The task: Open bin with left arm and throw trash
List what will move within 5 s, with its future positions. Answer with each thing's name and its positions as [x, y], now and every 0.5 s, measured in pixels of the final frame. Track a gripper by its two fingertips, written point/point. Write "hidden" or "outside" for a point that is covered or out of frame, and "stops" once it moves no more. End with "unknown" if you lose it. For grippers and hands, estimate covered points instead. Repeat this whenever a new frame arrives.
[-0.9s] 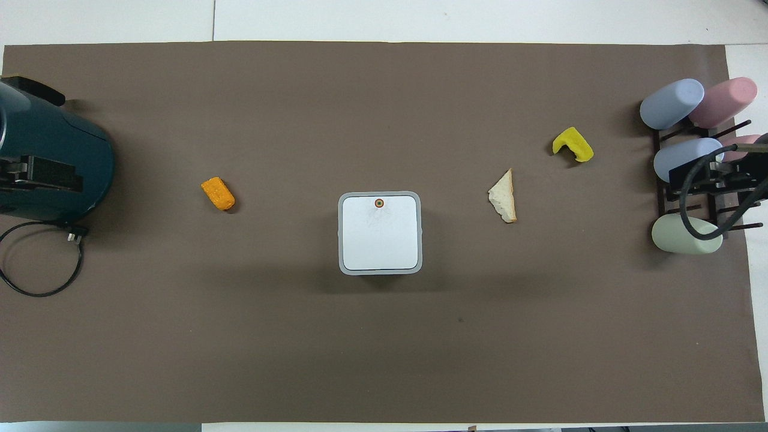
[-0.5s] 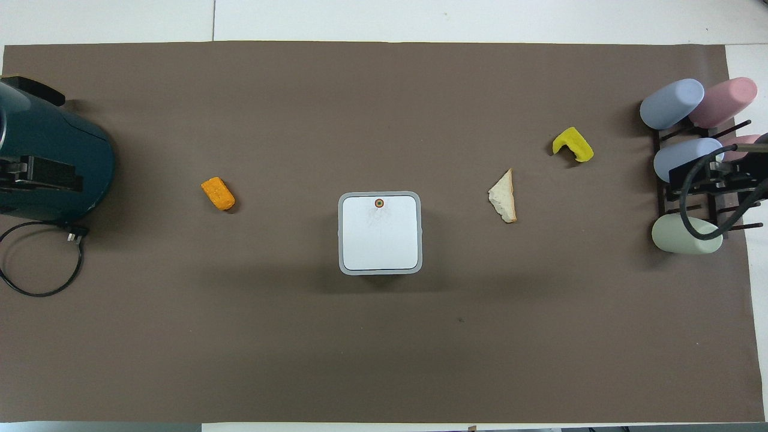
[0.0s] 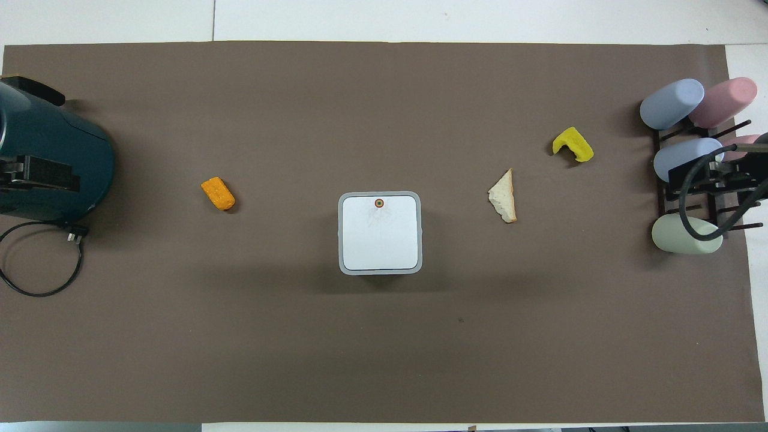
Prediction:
white bin lid: [379, 233] [379, 233] [379, 233] [379, 233] [379, 233] [379, 234] [379, 263] stops
white bread piece: [503, 197] [503, 197] [503, 197] [503, 197] [503, 197] [503, 196] [503, 195] [482, 184] [384, 214] hidden [356, 228]
robot's left gripper: [72, 182]/[6, 184] [126, 180]/[81, 175] [265, 171]/[264, 171] [362, 189]/[361, 188] [376, 194]/[375, 193] [370, 206]/[369, 206] [313, 216]/[313, 216] [241, 203]/[208, 202] [157, 177]/[102, 186] [190, 160]/[143, 170] [222, 171]/[182, 191]
robot's right gripper: [741, 197]/[672, 193] [664, 171]/[602, 173] [569, 172]/[520, 171] [541, 199]/[497, 199] [521, 197]/[492, 198] [517, 205]/[492, 206] [508, 204]/[498, 205] [487, 186]/[482, 186] [384, 224]/[377, 222] [372, 231]/[366, 229] [381, 233]/[352, 217]

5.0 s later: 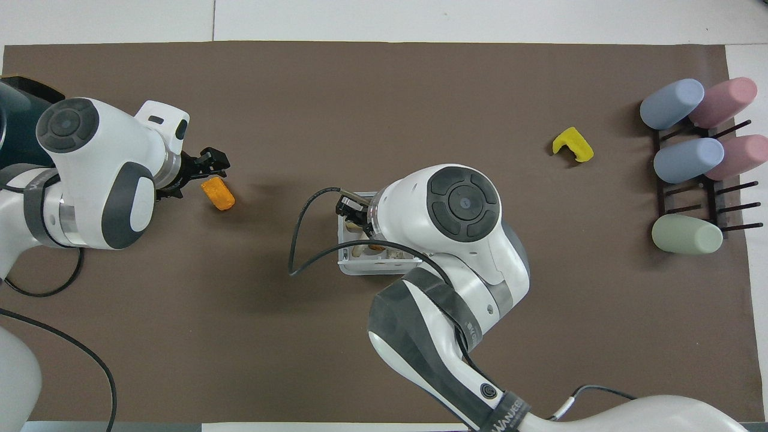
orange food piece: [217, 193] [220, 196] [268, 190] [332, 211] [368, 227] stops
yellow food piece: [574, 144] [574, 144] hidden hidden [573, 144] [572, 144] [570, 145] [479, 164] [401, 217] hidden [397, 218]
robot's left gripper: [220, 169]/[180, 189] [233, 188]/[214, 199] [274, 184]/[256, 191] [355, 209]/[334, 212] [386, 208]/[348, 213] [352, 196]/[303, 204] [215, 176]/[160, 178] [102, 173]/[41, 176] [78, 173]/[12, 177] [69, 180]/[4, 185] [73, 180]/[8, 185]
robot's right gripper: [381, 233]/[352, 217] [400, 214]/[364, 199] [544, 138]/[507, 146] [587, 129]/[554, 143] [588, 130]/[559, 146] [586, 140]/[561, 153] [571, 149]/[569, 150] [492, 162]/[491, 162] [382, 230]/[381, 230] [397, 240]/[369, 235] [485, 202]/[432, 198]

